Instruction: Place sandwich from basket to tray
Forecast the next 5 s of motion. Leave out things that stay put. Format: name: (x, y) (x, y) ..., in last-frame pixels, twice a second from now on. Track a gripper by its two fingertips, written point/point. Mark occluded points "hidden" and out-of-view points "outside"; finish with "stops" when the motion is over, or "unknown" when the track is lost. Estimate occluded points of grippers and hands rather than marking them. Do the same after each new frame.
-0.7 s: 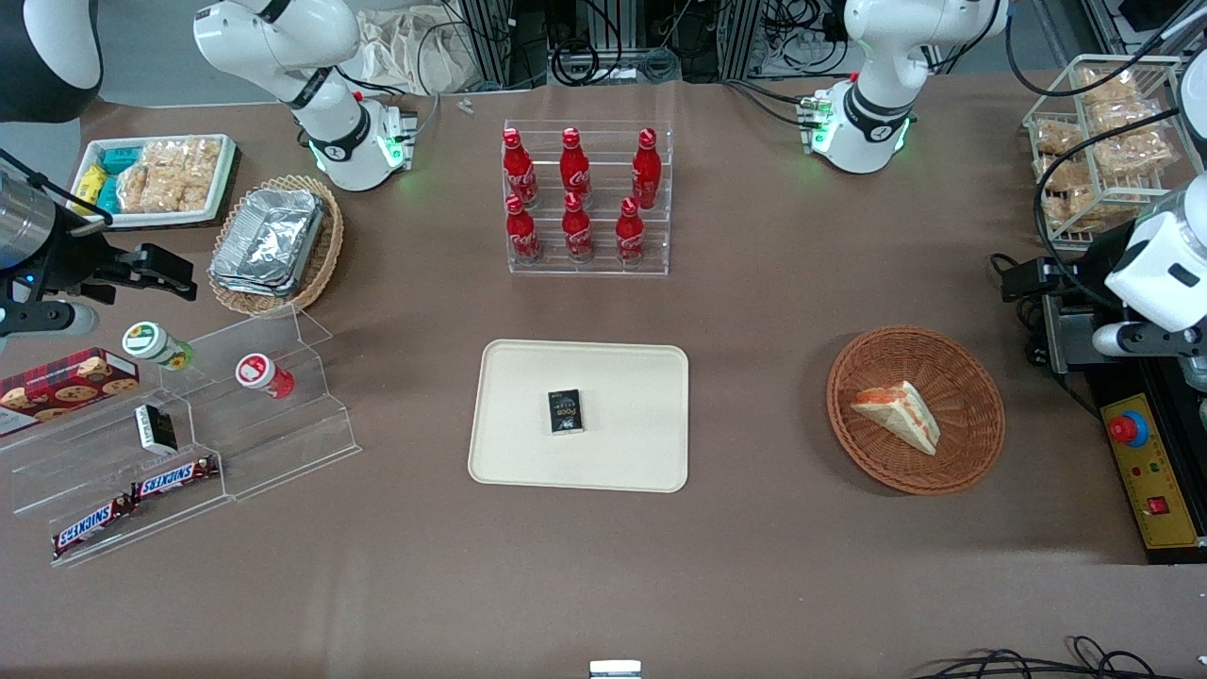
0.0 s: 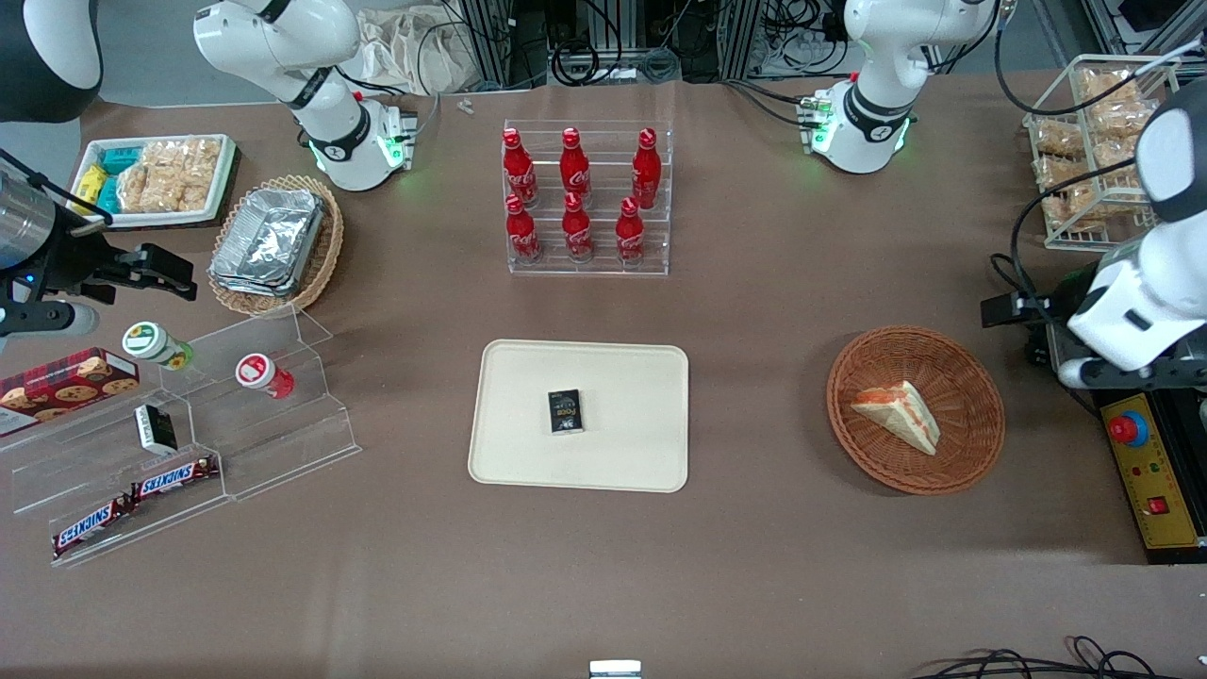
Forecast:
triangular sandwich: (900, 413) (900, 413) (900, 413) (900, 413) (900, 413) (881, 403) (853, 389) (816, 376) (725, 390) (669, 404) (669, 407)
gripper: (985, 330)/(1055, 328) (942, 386)/(997, 370) (921, 409)/(962, 380) (907, 422)/(940, 387) (899, 425)/(926, 391) (903, 418)/(914, 404) (926, 364)/(935, 358) (812, 367)/(823, 364) (705, 375)/(715, 376) (665, 391)/(675, 392) (667, 401)/(676, 402)

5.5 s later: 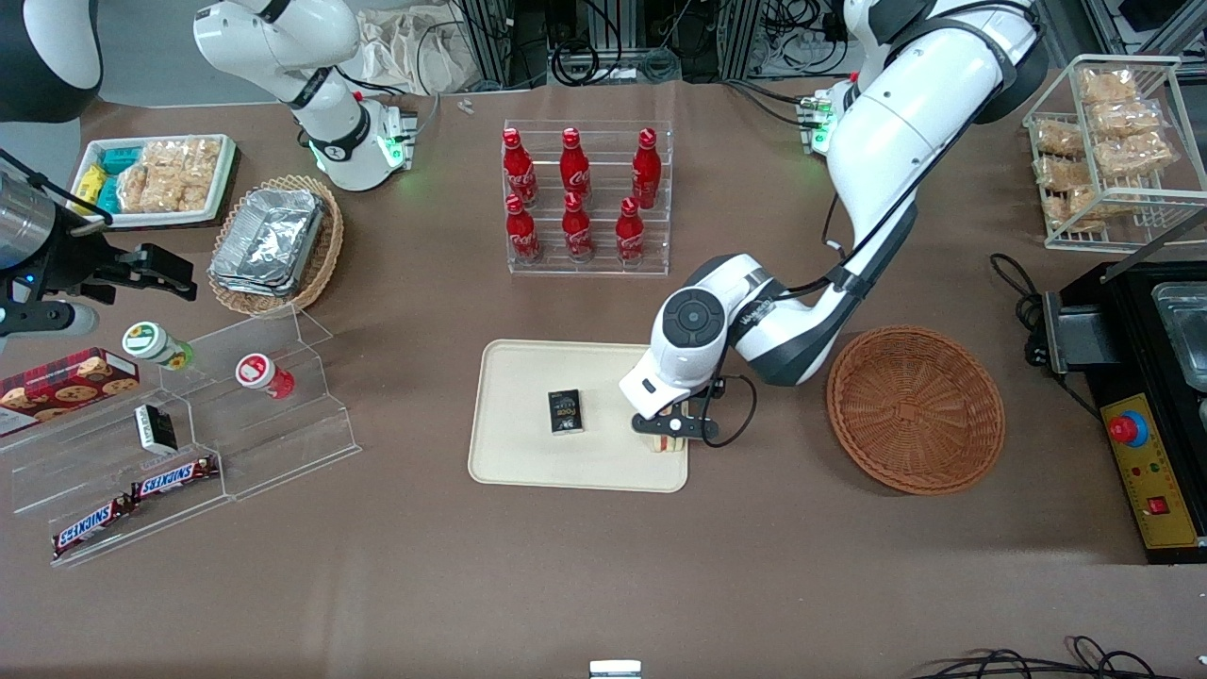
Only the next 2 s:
gripper: (654, 399)/(695, 403) (710, 400)/(768, 397) (863, 370)/(931, 363) (958, 334)/(1033, 325) (993, 318)/(1069, 310)

